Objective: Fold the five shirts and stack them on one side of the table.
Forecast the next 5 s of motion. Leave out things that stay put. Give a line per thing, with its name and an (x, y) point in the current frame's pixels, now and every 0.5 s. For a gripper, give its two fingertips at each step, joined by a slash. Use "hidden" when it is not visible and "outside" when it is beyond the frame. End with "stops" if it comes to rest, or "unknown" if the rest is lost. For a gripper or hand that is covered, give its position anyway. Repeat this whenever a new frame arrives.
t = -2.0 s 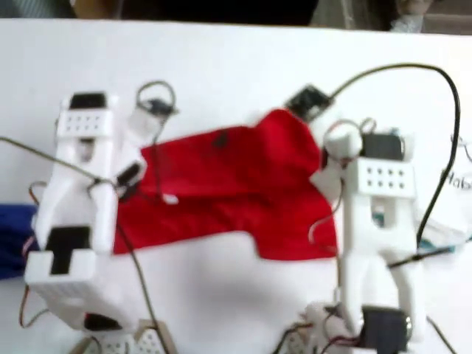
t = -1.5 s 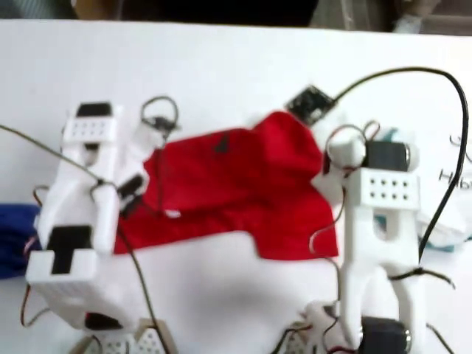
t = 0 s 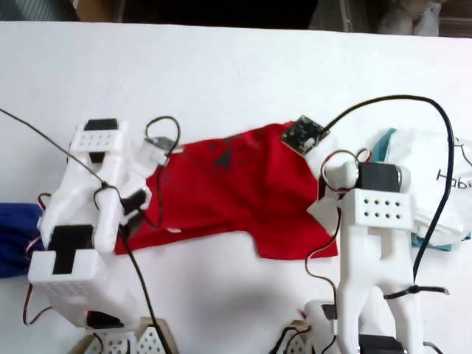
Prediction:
left gripper: (125, 236)/(120, 233) (135, 244)/(125, 241) (139, 245)/(122, 240) (132, 190)/(116, 188) (144, 192)/(130, 189) (143, 190)/(133, 186) (143, 190)/(134, 186) (144, 192)/(135, 187) (141, 196)/(132, 192) (139, 201)/(130, 197) (136, 206)/(128, 201)
right gripper: (319, 209)/(324, 212) (314, 215)/(322, 218) (327, 209)/(340, 214) (335, 178)/(347, 182) (296, 159)/(308, 161) (300, 152)/(311, 154) (295, 166)/(306, 167) (284, 184)/(295, 185) (280, 202)/(290, 202) (276, 220)/(286, 218) (271, 238)/(281, 235)

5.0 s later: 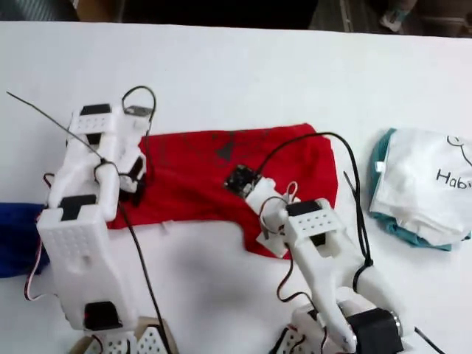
left gripper: (136, 206)/(128, 201) (136, 206)/(128, 201) (136, 206)/(128, 201) (136, 206)/(128, 201) (136, 206)/(128, 201) (136, 206)/(128, 201) (136, 206)/(128, 201) (139, 203)/(130, 199) (143, 199)/(135, 194) (147, 194)/(139, 190) (146, 226)/(138, 221)
right gripper: (271, 238)/(281, 235) (269, 233)/(279, 230) (268, 229)/(278, 226) (267, 225)/(278, 222) (260, 232)/(271, 228) (263, 232)/(273, 228) (293, 197)/(304, 197) (311, 169)/(321, 170) (313, 156)/(323, 157) (315, 143)/(324, 144) (312, 148)/(321, 150)

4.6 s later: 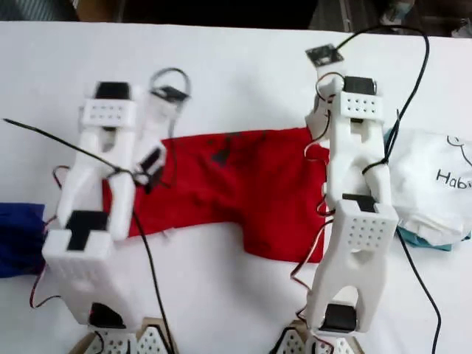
red shirt: (226, 190) (226, 190) (222, 191) (219, 191) stops
left gripper: (148, 193)/(140, 189) (142, 232)/(133, 227) (126, 236)/(116, 233) (114, 213)/(104, 209) (110, 188)/(101, 185) (118, 192)/(108, 190) stops
right gripper: (316, 140)/(324, 142) (312, 149)/(321, 151) (312, 152)/(321, 153) (308, 162)/(316, 164) (291, 190)/(299, 192) (275, 246)/(279, 237) (265, 269)/(268, 253) (259, 261)/(261, 244) (257, 248)/(259, 233) (255, 240)/(258, 229) (252, 243)/(256, 233)

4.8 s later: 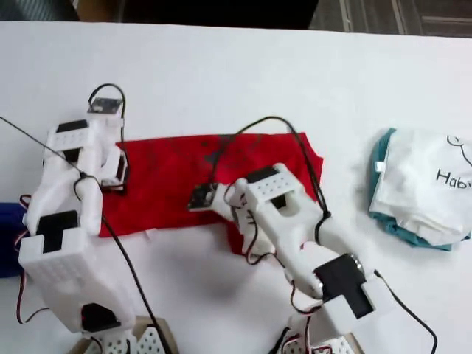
red shirt: (215, 192) (216, 191) (216, 191) (215, 189) (213, 185) (205, 176) stops
right gripper: (251, 240)/(254, 232) (253, 247)/(257, 234) (255, 240)/(258, 231) (259, 225)/(262, 220) (265, 210)/(268, 206) (256, 170)/(260, 167) (258, 153)/(263, 151) (265, 139)/(270, 138) (266, 156)/(276, 153) (271, 190)/(280, 187) (292, 178)/(301, 177)

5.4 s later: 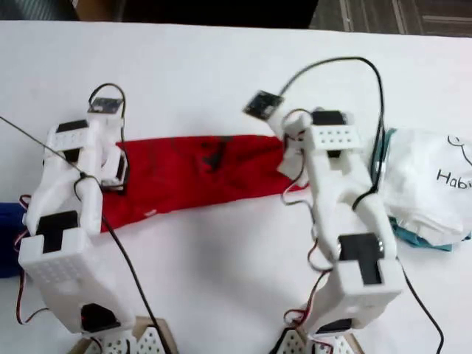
left gripper: (121, 194)/(111, 192) (121, 194)/(111, 192) (121, 194)/(111, 192) (121, 194)/(111, 192) (121, 194)/(111, 192) (121, 194)/(111, 192) (121, 194)/(111, 192) (121, 194)/(111, 192) (121, 194)/(112, 192) (117, 186)/(103, 186) (110, 173)/(88, 174)
right gripper: (288, 170)/(298, 169) (256, 167)/(266, 164) (252, 147)/(262, 144) (252, 167)/(262, 164) (246, 177)/(256, 174) (233, 164)/(243, 162) (223, 153)/(233, 150) (251, 149)/(261, 147) (281, 159)/(290, 159) (292, 166)/(304, 166) (305, 168)/(321, 169)

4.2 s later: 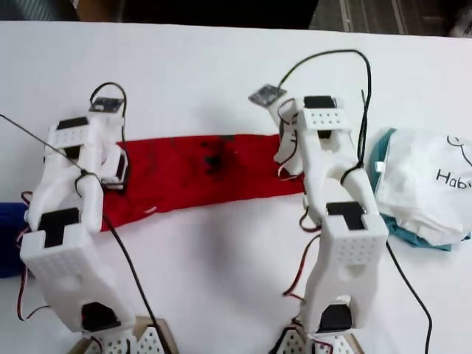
red shirt: (204, 173) (201, 173) (199, 173) (199, 173) (199, 173) (195, 174) (192, 176) stops
left gripper: (122, 194)/(112, 192) (115, 181)/(97, 181) (108, 168)/(82, 170) (115, 183)/(88, 183) (117, 188)/(89, 187) (105, 185)/(88, 185) (97, 188)/(84, 188) (98, 198)/(79, 196) (103, 207)/(76, 201) (90, 185)/(72, 187) (94, 175)/(79, 178)
right gripper: (285, 165)/(294, 164) (298, 167)/(311, 167) (310, 169)/(327, 170) (310, 169)/(325, 170) (309, 168)/(324, 170) (306, 168)/(321, 169) (308, 166)/(323, 168) (314, 164)/(330, 165) (324, 164)/(339, 162) stops

